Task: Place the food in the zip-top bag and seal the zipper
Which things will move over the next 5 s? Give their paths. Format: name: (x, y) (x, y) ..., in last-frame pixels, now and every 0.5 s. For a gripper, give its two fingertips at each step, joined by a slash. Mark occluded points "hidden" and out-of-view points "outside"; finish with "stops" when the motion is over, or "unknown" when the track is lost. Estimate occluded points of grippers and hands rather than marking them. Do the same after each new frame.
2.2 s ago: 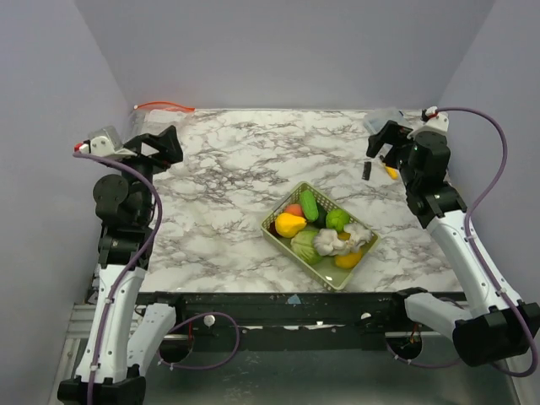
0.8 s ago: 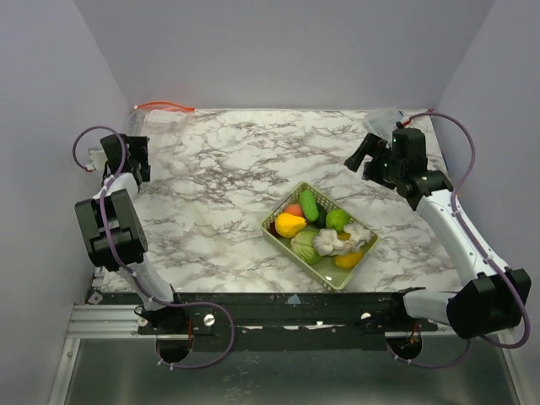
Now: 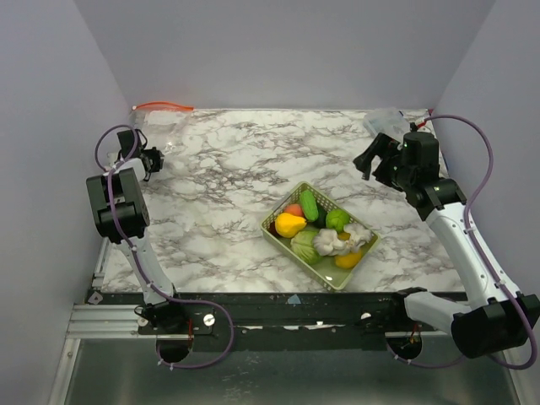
clear zip-top bag with orange zipper: (160, 127) (179, 132) (209, 143) (228, 152) (237, 154) (238, 154) (238, 155) (238, 150) (234, 148) (229, 166) (226, 188)
robot's left gripper: (161, 158)/(161, 157) (174, 153)/(174, 153) (203, 156)/(203, 156) (212, 163)/(212, 163) (224, 164)/(224, 164) (225, 165)/(225, 165) (224, 165)/(224, 165) (192, 157)/(218, 151) (174, 166)/(200, 153) (197, 137)/(221, 130) (207, 154)/(226, 153)
robot's right gripper: (357, 160)/(383, 173) (336, 169)/(358, 178) (315, 173)/(334, 179) (293, 147)/(308, 155) (265, 146)/(279, 153) (257, 151)/(263, 157) (250, 157)/(251, 157) (253, 138)/(253, 138) (260, 128)/(260, 128) (236, 164)/(236, 164) (229, 177)/(229, 177)

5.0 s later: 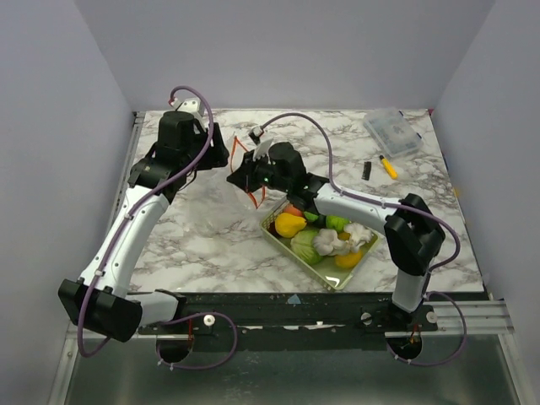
clear zip-top bag with orange zipper: (226, 187) (223, 191) (222, 192) (220, 192) (217, 193) stops
yellow pear: (289, 224) (289, 224) (289, 224) (289, 224) (289, 224) (289, 224) (289, 225) (287, 223) (273, 204) (246, 182) (239, 182)
robot's left gripper: (208, 154)/(227, 152) (210, 160)/(228, 159) (220, 165)/(233, 165) (227, 167)/(227, 167) (224, 167)/(224, 167) (225, 169)/(225, 169) (226, 172)/(226, 172) (226, 172)/(226, 172) (227, 172)/(227, 172) (227, 172)/(227, 172) (222, 170)/(222, 170)
robot's right gripper: (230, 177)/(230, 177) (226, 178)/(226, 178) (223, 185)/(223, 185) (222, 185)/(224, 184) (240, 191)/(257, 184) (270, 214)/(296, 202) (275, 228)/(296, 209) (279, 229)/(293, 216) (267, 208)/(283, 196) (229, 180)/(242, 173) (229, 176)/(242, 174)

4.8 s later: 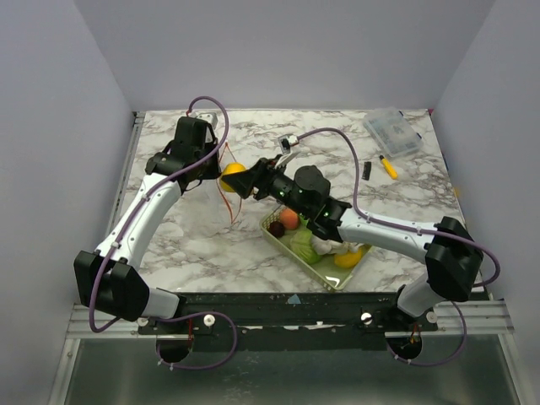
yellow pear: (235, 178) (246, 191) (237, 184) (206, 219) stops
green cucumber: (306, 210) hidden hidden hidden (306, 210) (306, 210) hidden hidden (296, 202) (264, 199) (249, 182)
robot's right gripper: (226, 175)/(239, 172) (236, 187)/(250, 186) (231, 175)/(250, 176) (230, 180)/(254, 179) (259, 188)/(284, 184) (291, 210)/(318, 206) (302, 222)/(320, 217) (307, 218)/(315, 216) (301, 215)/(309, 212) (271, 214)/(277, 211) (253, 196)/(261, 195)

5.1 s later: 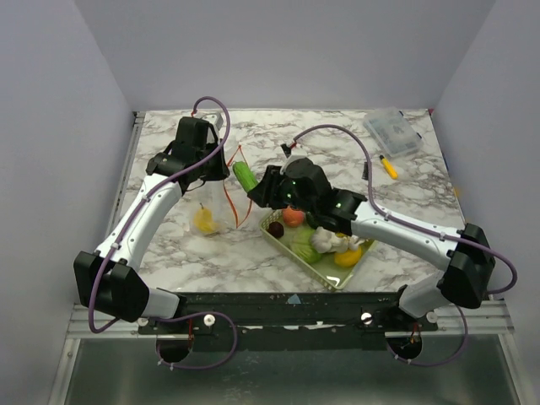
green cucumber: (247, 180) (215, 208) stops
red-orange peach: (294, 215) (294, 215) (294, 215) (294, 215) hidden hidden hidden (277, 191) (255, 191) (232, 205) (226, 214)
robot's right gripper: (249, 193)/(260, 193) (242, 192)/(263, 189) (274, 199)/(295, 195) (285, 216)/(306, 209) (285, 226)/(303, 219) (285, 225)/(306, 217) (287, 221)/(303, 214) (281, 202)/(299, 196) (243, 189)/(257, 181) (228, 184)/(253, 173) (240, 186)/(263, 175)

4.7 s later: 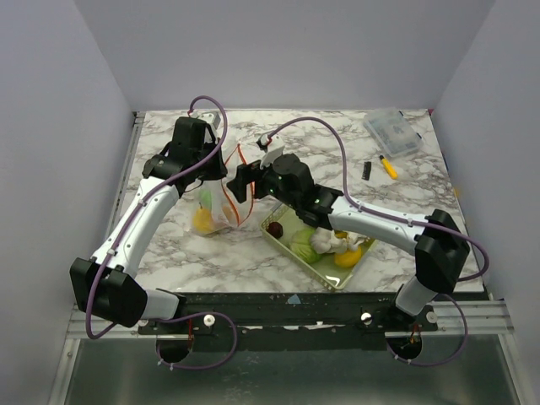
dark purple plum: (275, 229) (275, 229) (275, 229) (275, 229) (275, 228) (276, 220) (266, 196) (246, 191) (233, 204) stops
robot's right gripper: (228, 183)/(253, 172) (256, 193)/(279, 183) (273, 211)/(291, 205) (272, 224)/(288, 220) (271, 231)/(283, 227) (274, 218)/(285, 215) (268, 199)/(279, 196) (245, 178)/(256, 174) (235, 181)/(253, 175) (267, 202)/(284, 194) (283, 234)/(301, 225)

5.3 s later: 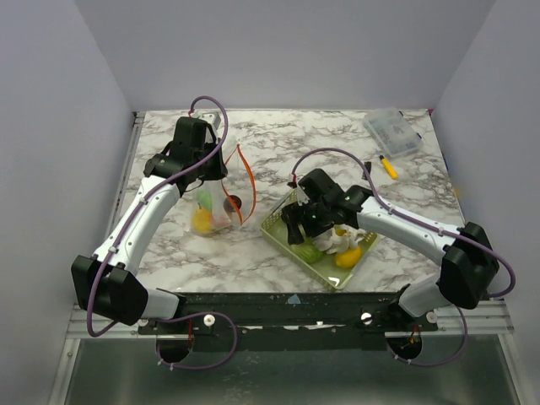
yellow pear: (202, 220) (202, 220) (202, 220) (202, 220) (202, 220) (203, 220) (210, 217) stops
red-orange peach: (222, 217) (222, 217) (222, 217) (222, 217) (222, 217) (222, 217) (228, 212) (231, 212) (234, 211) (231, 213) (229, 214)
dark purple plum: (232, 203) (232, 203) (232, 203) (232, 203) (232, 203) (233, 203) (240, 199) (243, 197) (247, 195) (245, 199) (244, 203)
pale green cabbage: (307, 246) (310, 242) (309, 240) (302, 232) (286, 208) (254, 179) (241, 180) (229, 182) (217, 183) stops
robot's right gripper: (290, 242)/(308, 233) (294, 240)/(315, 229) (299, 238)/(317, 227) (299, 225)/(304, 223) (284, 197)/(290, 196) (253, 173)/(258, 173) (242, 171)/(247, 171) (223, 164)/(236, 167) (224, 165)/(243, 169) (240, 169)/(258, 170) (280, 188)/(303, 183)

